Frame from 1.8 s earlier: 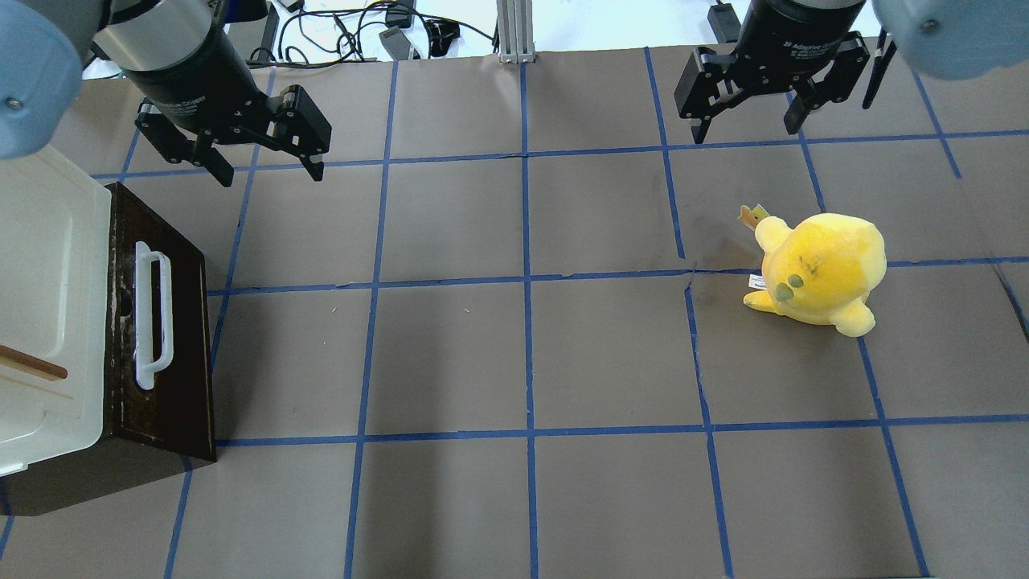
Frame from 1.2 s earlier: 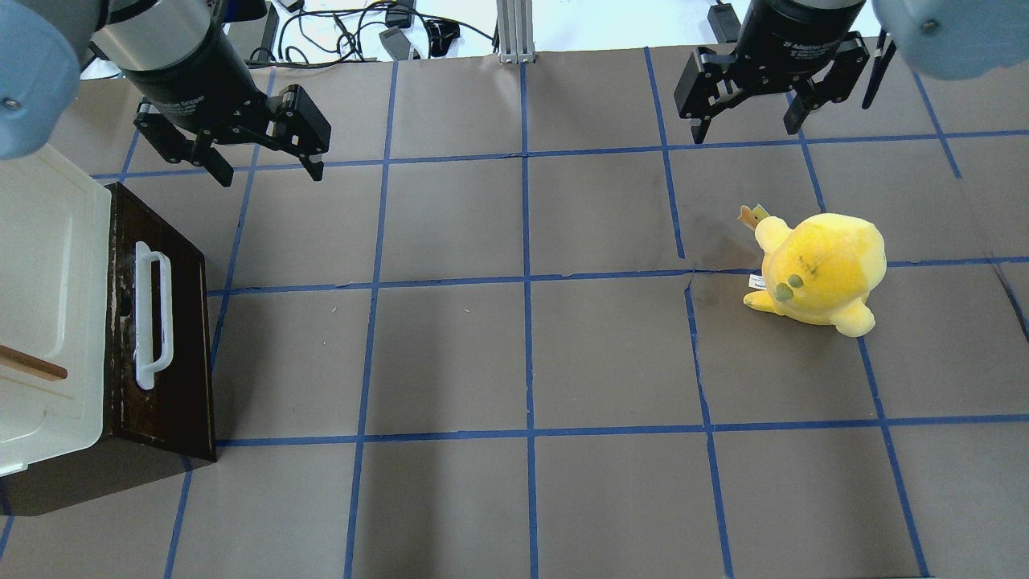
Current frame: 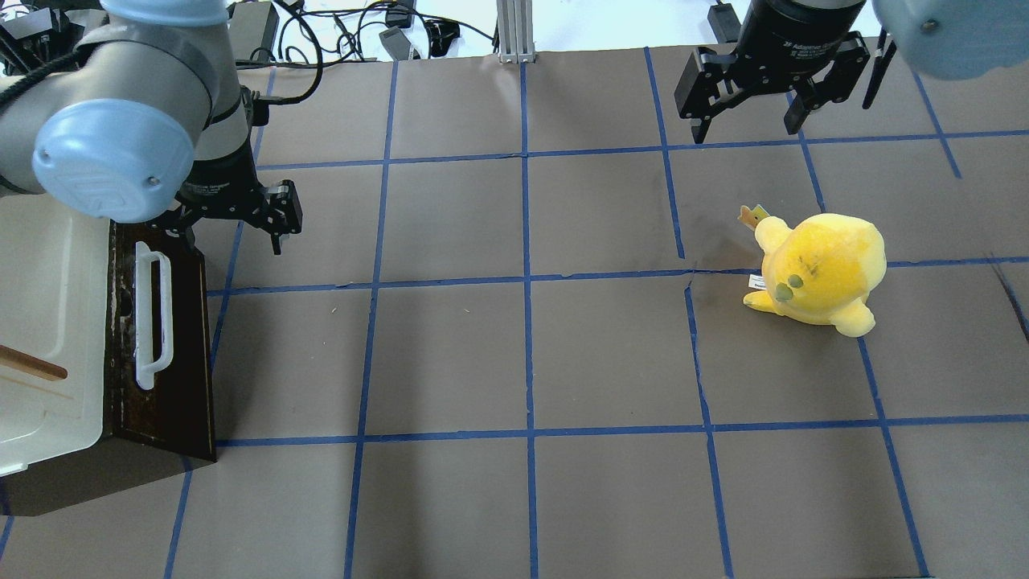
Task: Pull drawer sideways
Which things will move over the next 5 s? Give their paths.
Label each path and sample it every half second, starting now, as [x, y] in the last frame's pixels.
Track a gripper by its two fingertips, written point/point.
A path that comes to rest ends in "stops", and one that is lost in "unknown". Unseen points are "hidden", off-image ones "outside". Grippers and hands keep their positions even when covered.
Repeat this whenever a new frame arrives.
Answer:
robot's left gripper: [197, 247]/[277, 249] [189, 268]/[266, 274] [164, 273]/[238, 288] [154, 270]/[225, 289] [159, 272]/[219, 289] [153, 271]/[211, 288] [148, 274]/[206, 287] [153, 281]/[203, 292] [155, 294]/[196, 302] [155, 296]/[193, 304] [153, 296]/[183, 302]

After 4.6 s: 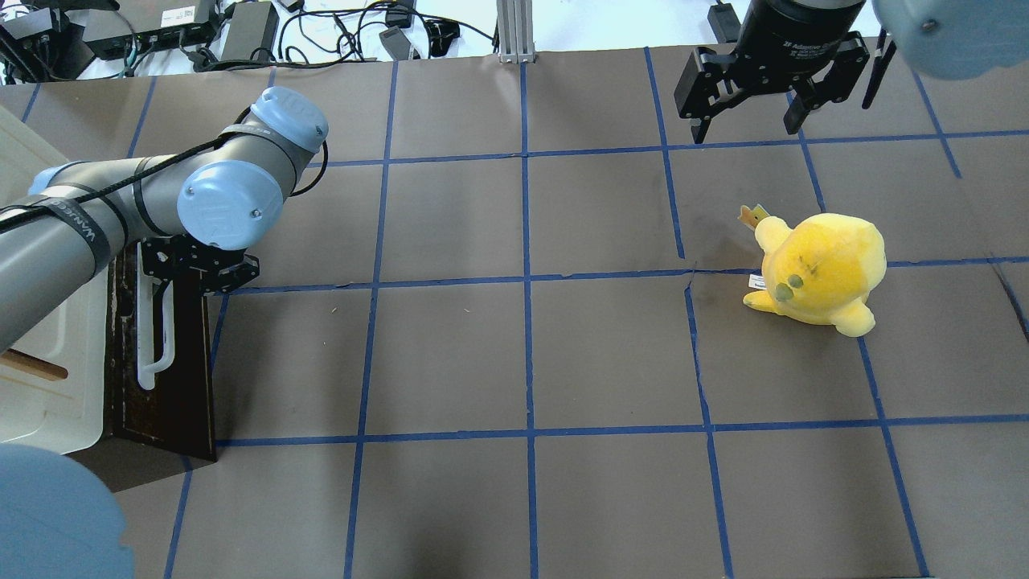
robot's left gripper: [156, 296]/[191, 304] [153, 296]/[183, 302] [159, 297]/[173, 300] [153, 300]/[167, 302] [150, 301]/[166, 304] [152, 299]/[166, 302] [155, 299]/[168, 301] [160, 299]/[173, 302] [167, 294]/[180, 297] [174, 292]/[188, 294] [177, 293]/[190, 295]

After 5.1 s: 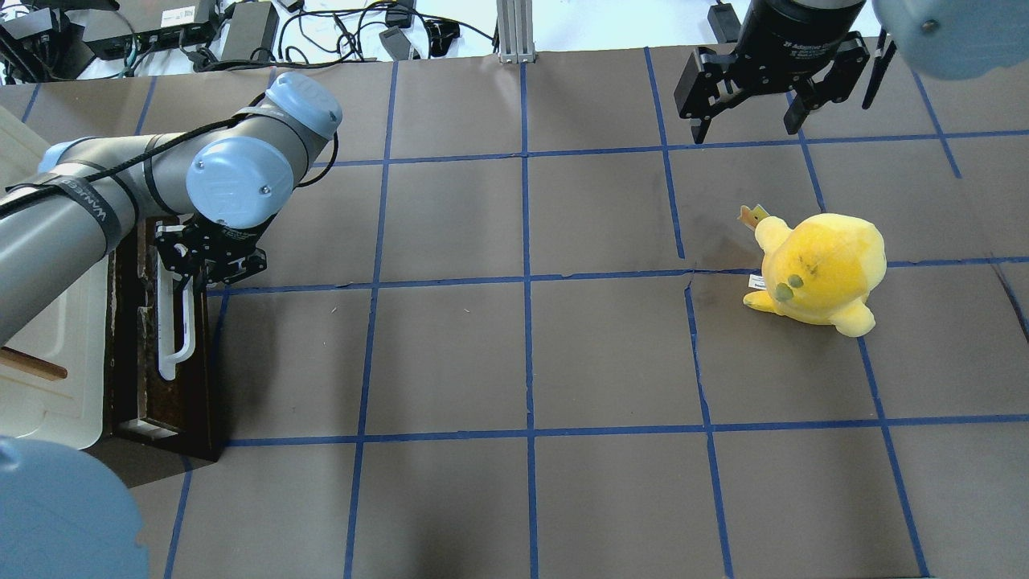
wooden drawer with white handle: [108, 318] [112, 317] [116, 316] [121, 315] [126, 314] stops
robot's left gripper: [177, 293]/[190, 295] [181, 292]/[194, 295] [191, 290]/[204, 292] [200, 288]/[212, 290] [201, 284]/[213, 287] stops

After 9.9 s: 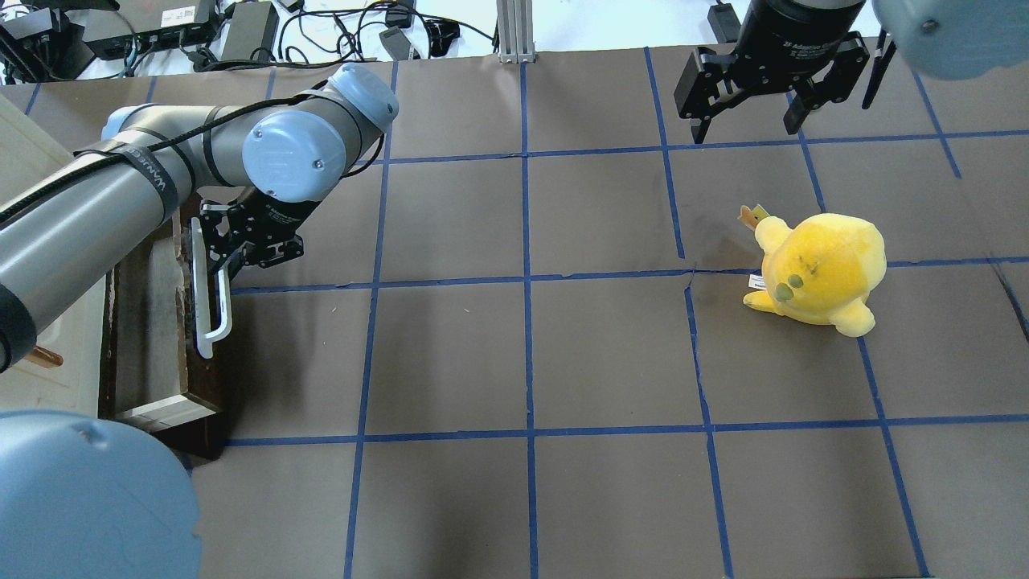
wooden drawer with white handle: [140, 306] [141, 311] [144, 313] [147, 315] [151, 317] [158, 317] [159, 313] [158, 310] [161, 310] [168, 310] [174, 309]
robot's left gripper: [211, 273]/[223, 277] [211, 278]/[223, 282] [211, 281]/[223, 285] [219, 282]/[231, 286] [224, 283]/[236, 286] [232, 283]/[243, 287] [233, 281]/[244, 285] [230, 271]/[241, 275] [234, 275]/[246, 279] [242, 276]/[253, 280] [248, 273]/[259, 277]

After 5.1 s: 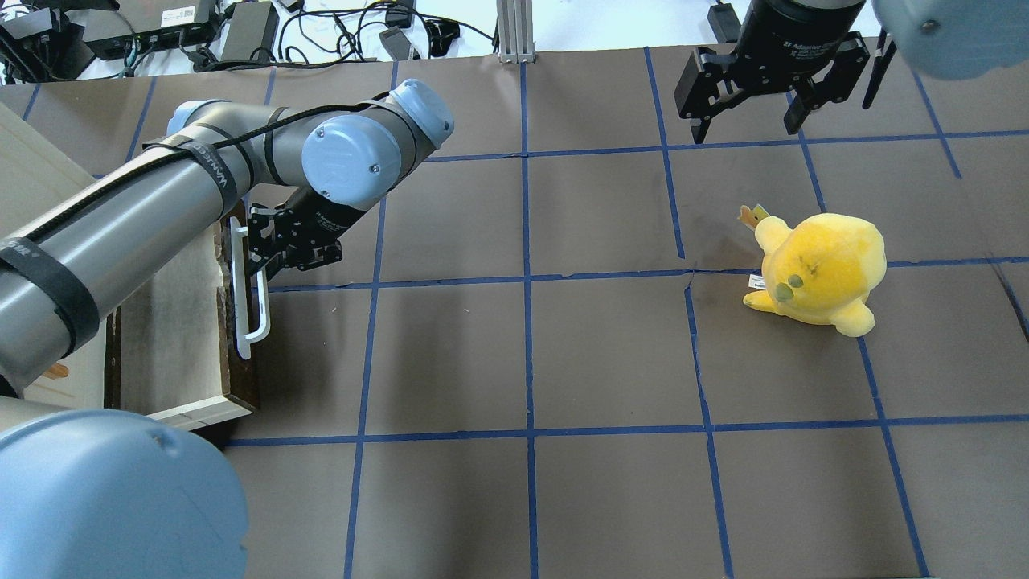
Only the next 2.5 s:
robot's left gripper: [250, 272]/[261, 276] [254, 271]/[265, 275] [248, 265]/[269, 272] [232, 232]/[297, 255] [254, 183]/[333, 194] [279, 144]/[365, 146]

